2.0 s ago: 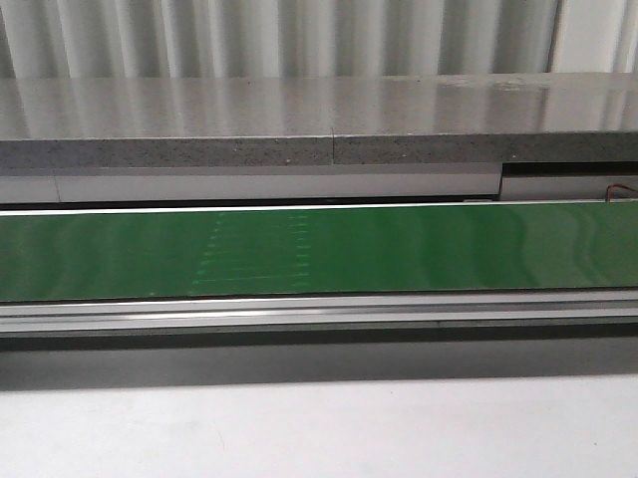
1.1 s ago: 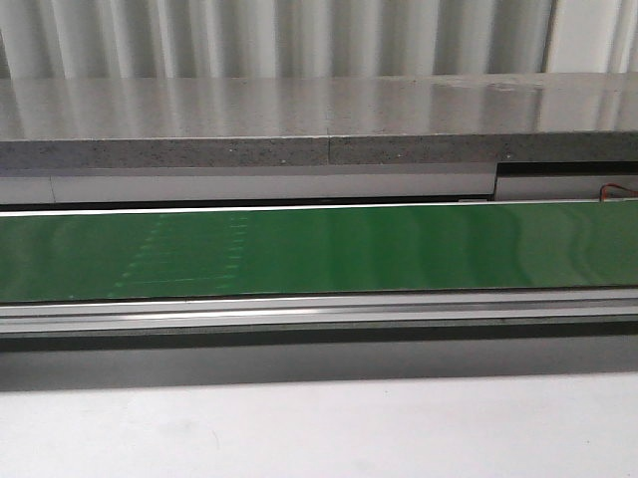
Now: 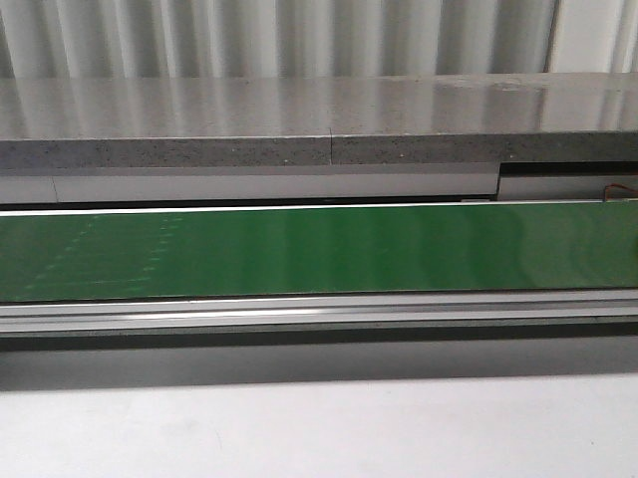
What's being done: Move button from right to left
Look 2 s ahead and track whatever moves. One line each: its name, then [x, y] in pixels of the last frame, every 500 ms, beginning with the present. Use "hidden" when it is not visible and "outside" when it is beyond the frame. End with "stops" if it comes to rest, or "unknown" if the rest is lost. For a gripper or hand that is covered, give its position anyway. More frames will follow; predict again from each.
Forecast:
yellow push button switch with black and blue body: hidden [636, 219] [623, 225] [593, 227] [559, 228]

